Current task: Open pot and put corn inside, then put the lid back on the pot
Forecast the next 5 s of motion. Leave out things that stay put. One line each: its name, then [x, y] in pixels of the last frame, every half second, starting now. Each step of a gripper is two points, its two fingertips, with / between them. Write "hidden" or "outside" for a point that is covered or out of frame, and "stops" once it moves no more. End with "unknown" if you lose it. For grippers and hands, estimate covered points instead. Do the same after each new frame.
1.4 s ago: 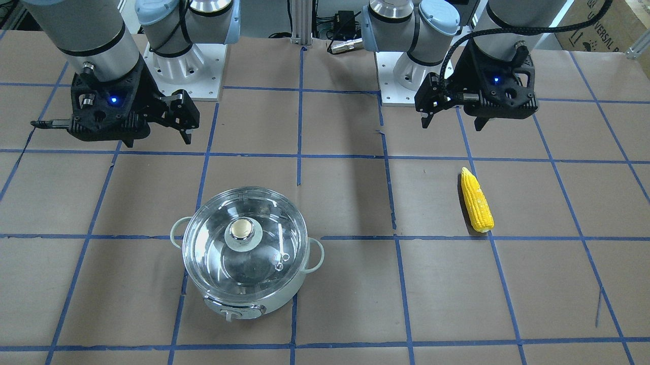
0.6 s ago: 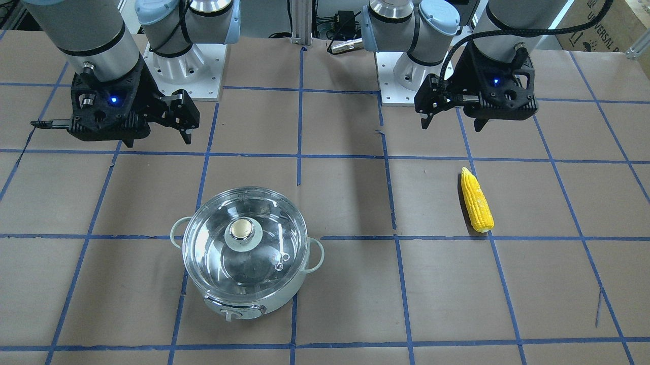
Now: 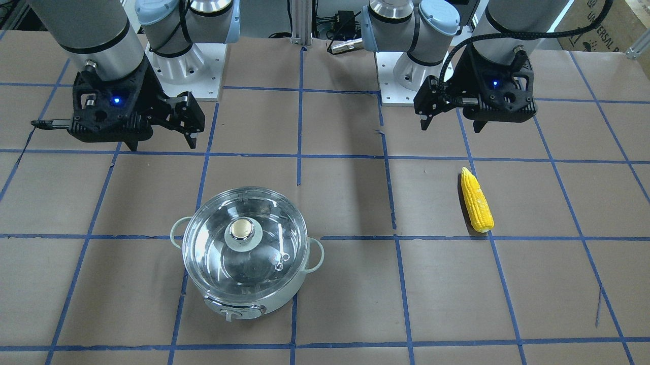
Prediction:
glass pot lid with knob: [245, 241] [245, 241] [245, 241] [245, 241] [245, 241] [246, 239] [247, 235] [248, 232] [207, 202] [166, 172] [153, 164]
yellow corn cob: [476, 201] [476, 201] [476, 201] [476, 201] [476, 201] [476, 201] [476, 201] [476, 201] [477, 200] [477, 199] [448, 198]
robot's left gripper: [472, 129]/[425, 127] [472, 130]/[424, 128] [473, 129]/[425, 127] [474, 133]/[428, 130] [478, 156]/[437, 154] [494, 184]/[458, 182] [493, 199]/[459, 197] [493, 209]/[461, 207] [485, 209]/[463, 207] [483, 206]/[473, 205] [456, 205]/[446, 205]
robot's right gripper: [196, 146]/[143, 148] [236, 176]/[184, 180] [255, 215]/[206, 221] [262, 225]/[215, 230] [262, 227]/[218, 232] [261, 229]/[222, 233] [256, 229]/[232, 232] [258, 219]/[233, 222] [228, 184]/[200, 187] [178, 154]/[148, 157] [164, 146]/[134, 148]

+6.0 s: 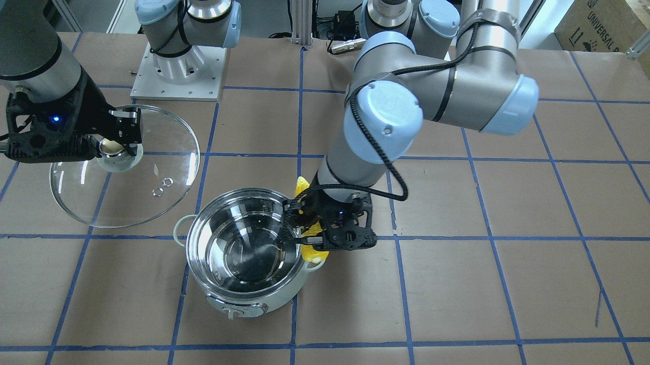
glass pot lid with knob: [125, 166] [125, 168] [126, 170] [129, 174] [147, 189] [179, 205] [215, 222] [243, 235] [247, 236] stops
yellow corn cob: [309, 221] [286, 233] [262, 246] [247, 255] [261, 254] stops
robot's left gripper: [317, 229]/[305, 229] [275, 245]/[262, 245] [275, 256]/[244, 255] [297, 248]/[252, 245] [369, 222]/[325, 216] [440, 171]/[396, 169] [463, 146]/[415, 144] [467, 148]/[418, 143] stops
robot's right gripper: [137, 152]/[107, 153] [136, 156]/[107, 157] [137, 156]/[108, 158] [137, 157]/[109, 159] [154, 171]/[125, 170] [208, 202]/[181, 202] [242, 220]/[217, 221] [251, 220]/[226, 222] [258, 224]/[233, 225] [258, 228]/[234, 229] [258, 229]/[234, 231]

